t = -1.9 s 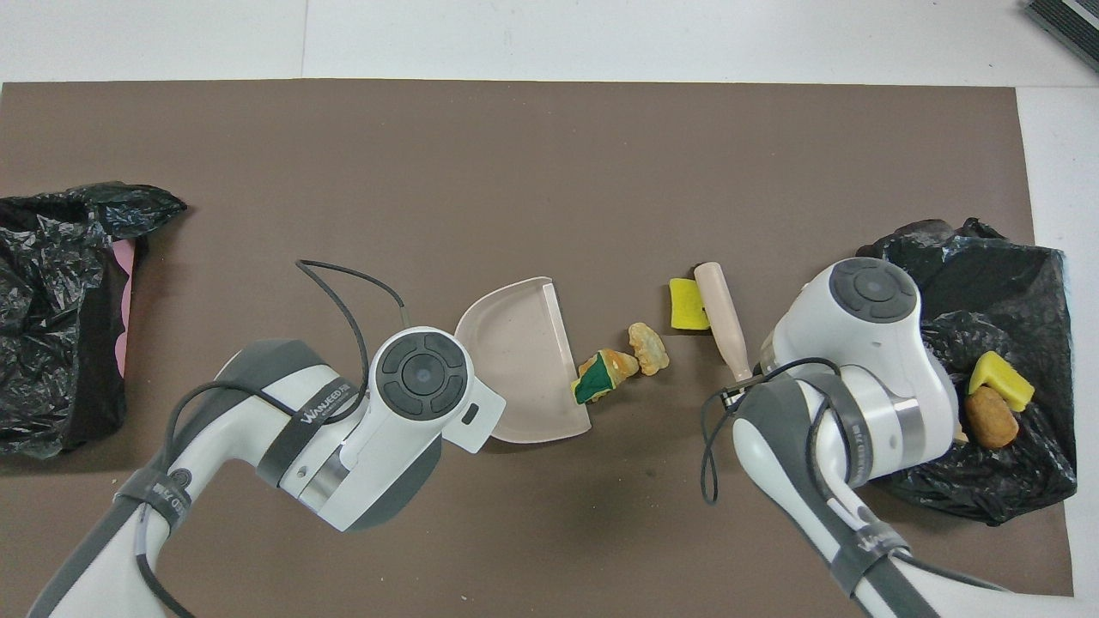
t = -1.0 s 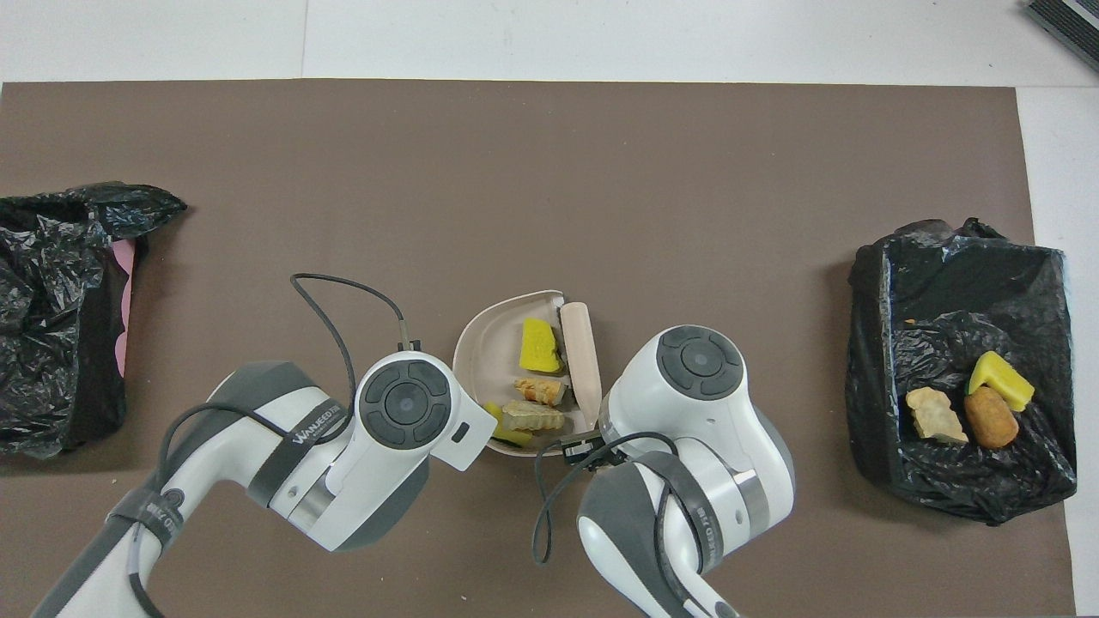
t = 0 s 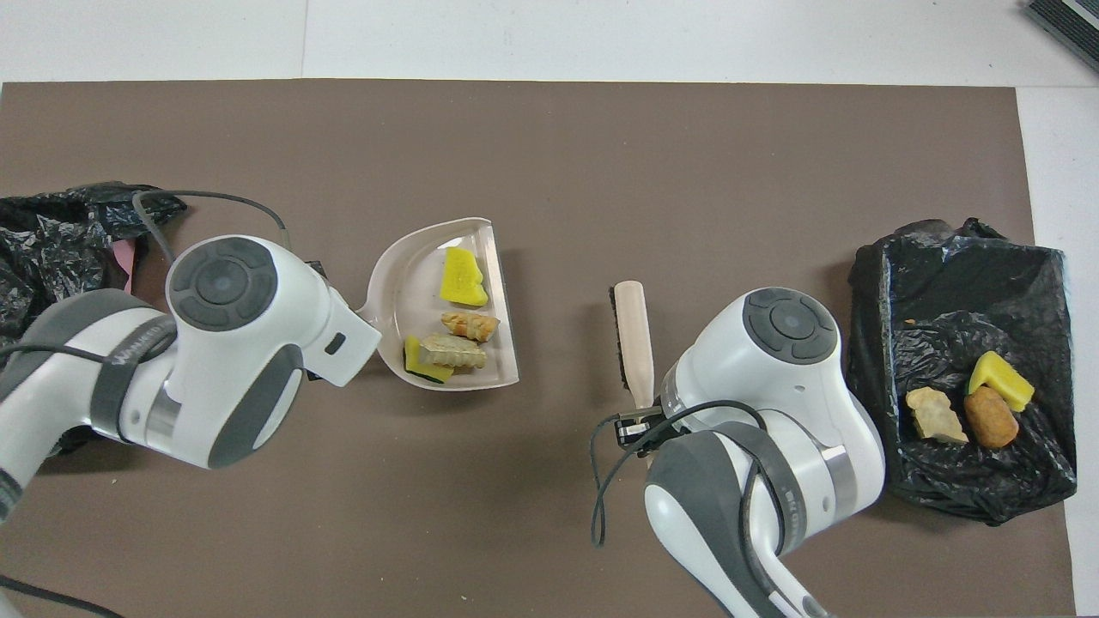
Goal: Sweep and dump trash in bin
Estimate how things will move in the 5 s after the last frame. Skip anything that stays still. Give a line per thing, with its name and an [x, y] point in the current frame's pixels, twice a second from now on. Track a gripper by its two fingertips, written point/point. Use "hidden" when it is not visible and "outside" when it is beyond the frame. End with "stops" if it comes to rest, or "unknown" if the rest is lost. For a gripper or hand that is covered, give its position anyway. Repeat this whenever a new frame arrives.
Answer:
beige dustpan: [428, 307] [290, 287] [157, 292] [72, 301] [32, 304] [4, 304] hidden hidden hidden hidden [24, 296]
beige hand brush: [640, 379] [615, 412] [575, 476] [562, 502] [567, 507] stops
yellow sponge piece: [462, 276] [333, 254] [205, 258] [122, 265] [47, 272] hidden hidden hidden hidden [53, 318] [53, 318]
yellow and green sponge piece: [426, 359] [285, 345] [153, 353] [70, 364] hidden hidden hidden hidden hidden [9, 299] hidden
small golden pastry piece: [469, 324] [337, 308] [209, 314] [125, 323] [50, 330] hidden hidden [5, 352] [7, 357] [7, 357] hidden
tan bread chunk: [453, 352] [309, 333] [173, 340] [88, 348] hidden hidden hidden [29, 402] [26, 379] stops
robot's left gripper: [327, 333]/[323, 310] [185, 298]/[184, 273] [26, 310]/[28, 284] outside outside outside outside outside outside outside outside
robot's right gripper: [660, 446]/[641, 448] [630, 474]/[612, 476] [587, 542]/[569, 544] [575, 564]/[557, 566] [583, 565]/[559, 567] [611, 506]/[560, 505] [731, 449]/[660, 438] [746, 438]/[675, 426] [877, 380]/[797, 378] [1029, 367]/[924, 362] [1055, 355]/[947, 348]

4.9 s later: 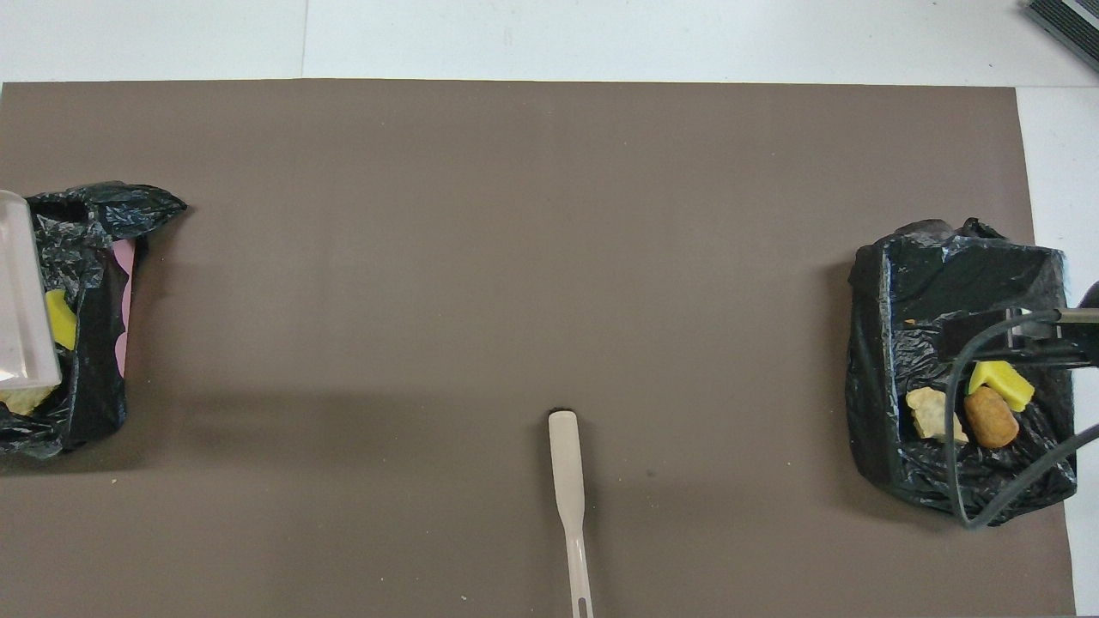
beige dustpan: [10, 295] [137, 303] [274, 299] [415, 281] [521, 276] [562, 271] stops
robot's left gripper: outside outside [191, 378]/[170, 361] [365, 367]/[343, 357] [503, 357]/[480, 353] [577, 345]/[555, 345] [551, 300]/[484, 306] [399, 231]/[329, 242] [251, 210]/[175, 209] [147, 223]/[62, 216] [79, 278]/outside
robot's right gripper: [1054, 355]/[946, 349] [1079, 355]/[971, 344] [1073, 354]/[965, 346] [1091, 374]/[977, 367] [1096, 367]/[983, 363] [1089, 334]/[976, 332] stops

